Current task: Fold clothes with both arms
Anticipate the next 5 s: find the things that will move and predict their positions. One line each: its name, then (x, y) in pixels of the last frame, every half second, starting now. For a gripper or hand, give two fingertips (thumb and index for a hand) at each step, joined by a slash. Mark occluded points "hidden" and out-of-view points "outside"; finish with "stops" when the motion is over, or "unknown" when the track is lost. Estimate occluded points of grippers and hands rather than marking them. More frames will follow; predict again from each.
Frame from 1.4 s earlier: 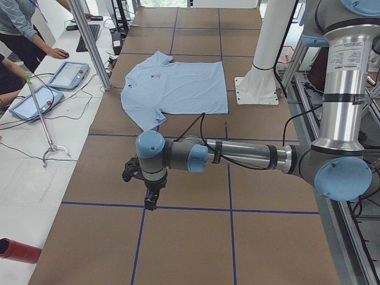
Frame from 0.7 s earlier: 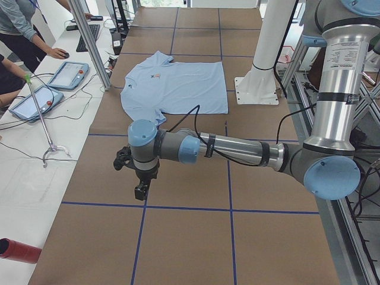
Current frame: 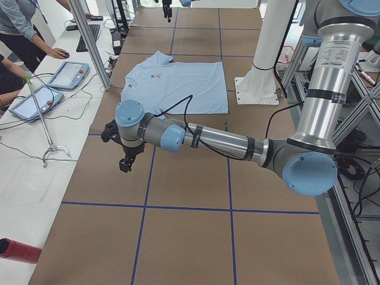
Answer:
robot's left gripper: (129, 170)/(141, 153) (124, 160)/(136, 143) (119, 160)/(132, 145) (118, 161)/(132, 146) (119, 162)/(132, 146) (118, 162)/(132, 146) (119, 162)/(132, 146) (118, 161)/(131, 146) (117, 159)/(130, 143) (117, 158)/(129, 142) (117, 155)/(129, 139)
robot's right gripper: (171, 21)/(168, 16) (161, 38)/(158, 34) (158, 51)/(155, 45) (159, 54)/(157, 48) (159, 54)/(158, 52) (159, 54)/(159, 53) (158, 54)/(157, 54) (151, 64)/(151, 64) (144, 72)/(144, 70) (146, 73)/(145, 67) (153, 70)/(152, 63)

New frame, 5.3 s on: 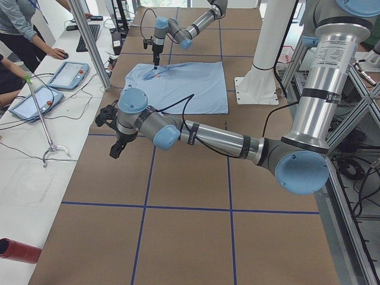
hand on the left: (64, 52)/(68, 56) (58, 46)/(61, 51) (58, 45)/(61, 49) (59, 44)/(61, 48) (61, 43)/(62, 47) (62, 46)/(64, 49) (63, 49)/(66, 52) (64, 51)/(68, 54) (64, 51)/(68, 54) (64, 51)/(68, 54) (62, 50)/(65, 53)
hand on the right: (90, 16)/(94, 17) (89, 13)/(92, 15) (80, 13)/(83, 14) (70, 12)/(72, 14) (59, 11)/(62, 14) (63, 14)/(66, 15) (67, 17)/(71, 17) (71, 19)/(75, 19) (71, 19)/(75, 19) (71, 19)/(75, 19) (66, 16)/(70, 16)
robot's left gripper: (117, 155)/(129, 139) (117, 155)/(129, 139) (117, 155)/(129, 139) (117, 155)/(129, 139) (116, 154)/(129, 139) (116, 154)/(128, 138) (121, 147)/(130, 131) (139, 134)/(143, 120) (142, 131)/(143, 119) (145, 134)/(146, 122) (146, 134)/(147, 124)
robot's right gripper: (156, 70)/(155, 63) (157, 71)/(156, 65) (160, 74)/(159, 68) (160, 75)/(159, 69) (164, 79)/(163, 73) (170, 82)/(168, 76) (167, 72)/(166, 66) (163, 54)/(164, 48) (165, 45)/(165, 39) stops

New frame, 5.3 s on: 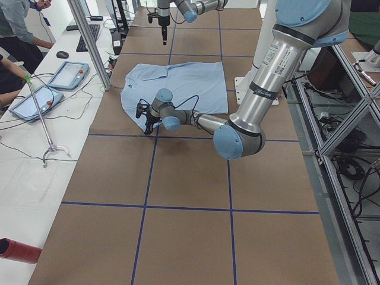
hand on the left: (55, 44)/(56, 46) (55, 42)/(56, 45) (55, 41)/(56, 44) (55, 41)/(56, 44) outside outside outside outside (42, 32)/(44, 36) outside outside
hand on the right: (46, 3)/(50, 4) outside outside outside outside outside outside outside outside outside (95, 17)/(100, 15)
robot's left gripper: (146, 133)/(147, 125) (146, 130)/(146, 125) (146, 120)/(146, 120) (145, 101)/(145, 101) (149, 90)/(149, 89) (149, 92)/(149, 88) (147, 95)/(147, 86) (148, 99)/(148, 89) (150, 100)/(150, 91) (155, 99)/(155, 89) (165, 98)/(166, 88)

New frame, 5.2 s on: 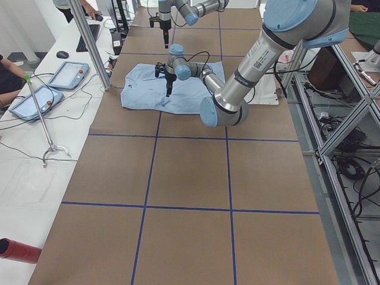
robot's left gripper: (167, 97)/(168, 88) (174, 99)/(174, 89) (186, 107)/(187, 96) (194, 104)/(193, 92) (198, 101)/(196, 89) (198, 101)/(196, 89) (198, 101)/(196, 89) (198, 102)/(197, 89) (204, 103)/(202, 91) (222, 107)/(217, 96) (224, 116)/(219, 106)
robot's right gripper: (167, 49)/(167, 43) (170, 50)/(169, 44) (191, 57)/(191, 52) (212, 62)/(211, 57) (219, 66)/(218, 60) (219, 68)/(219, 62) (219, 68)/(219, 64) (219, 67)/(219, 66) stops

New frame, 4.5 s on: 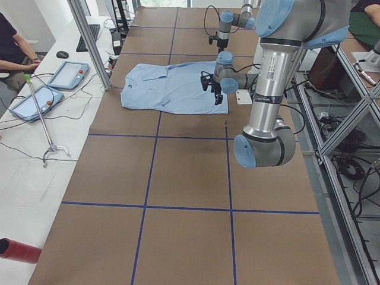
light blue t-shirt: (175, 88) (175, 88) (175, 88) (175, 88) (175, 88) (175, 88) (176, 88) (177, 88) (189, 87) (200, 86) (198, 86)
robot's left gripper: (221, 107)/(217, 96) (224, 116)/(219, 106) (225, 116)/(220, 107) (227, 115)/(222, 107) (228, 116)/(224, 107) (228, 116)/(225, 108) (227, 114)/(226, 111) (227, 108)/(227, 108) (235, 101)/(235, 100) (251, 96)/(251, 95) (243, 92)/(243, 92)
robot's right gripper: (219, 65)/(219, 64) (219, 64)/(219, 64) (218, 64)/(218, 64) (218, 64)/(218, 64) (218, 64)/(218, 64) (218, 64)/(218, 64) (218, 64)/(218, 64) (218, 63)/(218, 63) (224, 57)/(224, 57) (238, 49)/(238, 49) (232, 50)/(232, 50)

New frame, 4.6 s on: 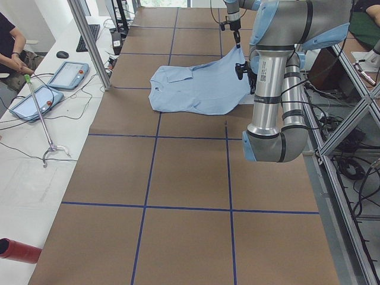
light blue t-shirt: (203, 85) (196, 87) (189, 88) (182, 89) (180, 89) (178, 89) stops
robot's left gripper: (252, 94)/(252, 94) (238, 92)/(238, 91) (221, 92)/(221, 92) (196, 93)/(196, 93) (174, 101)/(174, 101) (167, 103)/(167, 102) (159, 103)/(159, 103) (156, 107)/(156, 106) (157, 110)/(156, 105) (159, 107)/(156, 96) (161, 103)/(159, 92)
robot's right gripper: (239, 49)/(238, 49) (227, 51)/(227, 51) (205, 52)/(205, 52) (184, 52)/(184, 52) (172, 53)/(172, 53) (164, 53)/(165, 53) (161, 57)/(161, 57) (159, 59)/(159, 59) (158, 60)/(160, 59) (162, 60)/(167, 57) (188, 62)/(191, 59)

